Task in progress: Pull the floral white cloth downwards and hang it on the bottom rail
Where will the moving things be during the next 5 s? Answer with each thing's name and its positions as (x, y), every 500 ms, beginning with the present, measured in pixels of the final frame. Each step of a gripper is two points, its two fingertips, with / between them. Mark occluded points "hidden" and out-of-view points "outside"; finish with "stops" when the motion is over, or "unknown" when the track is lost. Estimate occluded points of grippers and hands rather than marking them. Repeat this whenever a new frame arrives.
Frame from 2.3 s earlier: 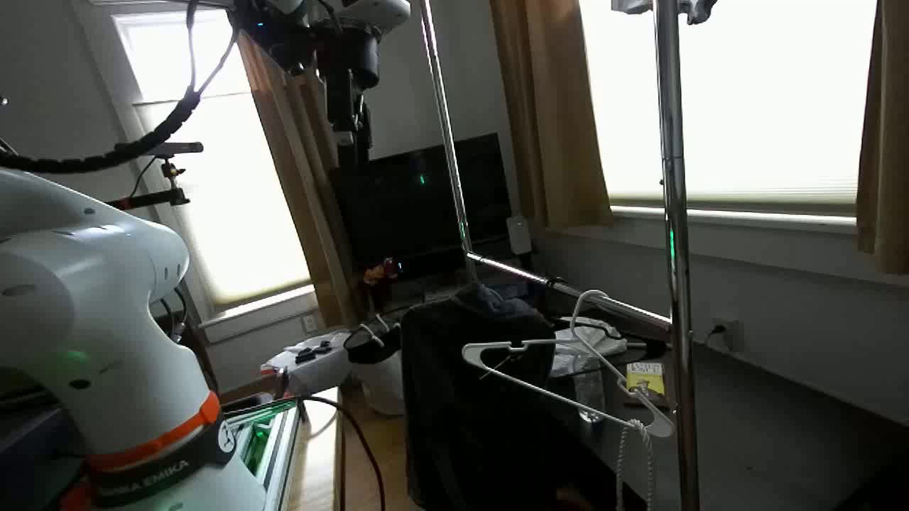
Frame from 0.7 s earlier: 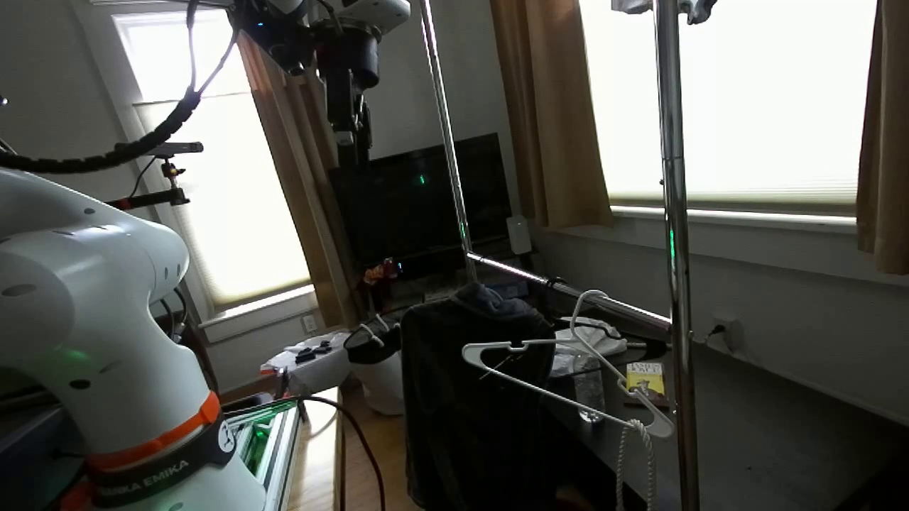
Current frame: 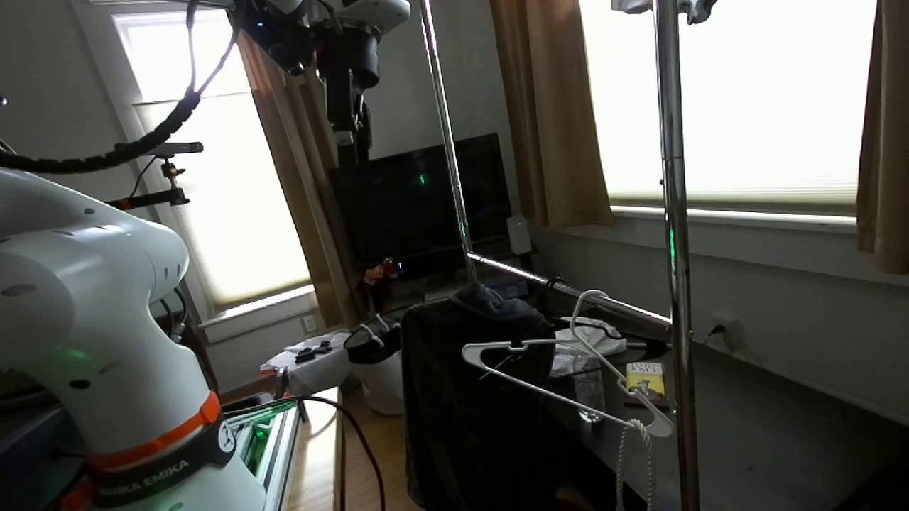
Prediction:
gripper: (350, 166)/(363, 176) (351, 166)/(363, 176) (410, 62)/(407, 74) outside outside outside outside outside outside outside outside

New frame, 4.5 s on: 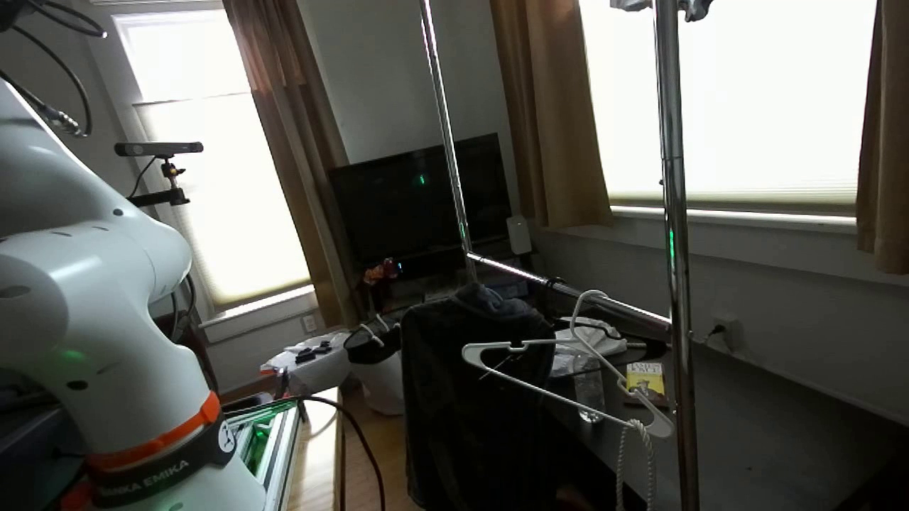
floral white cloth: (660, 3) hidden hidden (424, 343) (443, 277) (493, 254) (505, 214) (489, 165) (488, 160) (514, 162) (540, 150)
gripper: outside outside (486, 133)/(485, 133) (424, 149)/(424, 149) (391, 8)/(391, 9) (404, 23)/(404, 24) outside outside outside outside (520, 14)/(520, 15)

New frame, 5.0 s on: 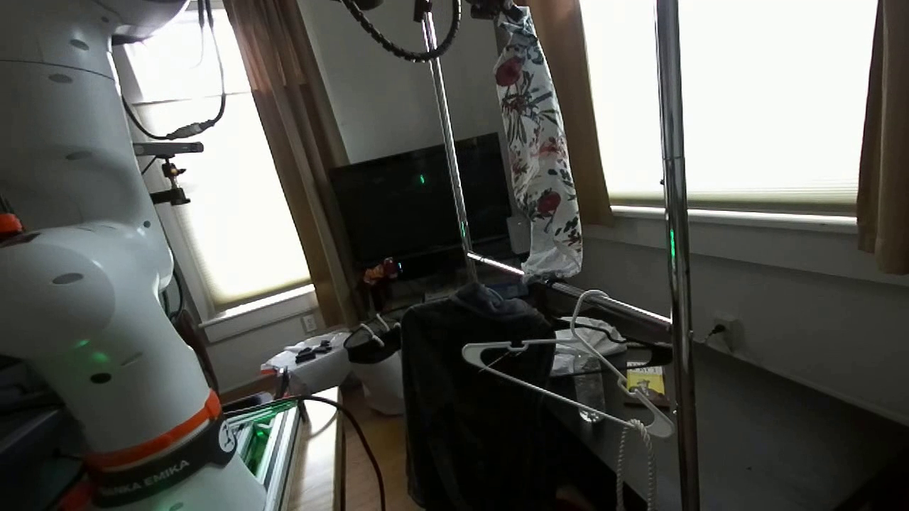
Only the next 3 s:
floral white cloth: (540, 150) (544, 156) (530, 182) (514, 209) (498, 237) (494, 255) (490, 273)
gripper: (520, 14)/(520, 15) (520, 18)/(520, 19) (521, 34)/(521, 35) (494, 72)/(494, 73) (461, 137)/(460, 137) (458, 153)/(458, 154) (429, 212)/(429, 212)

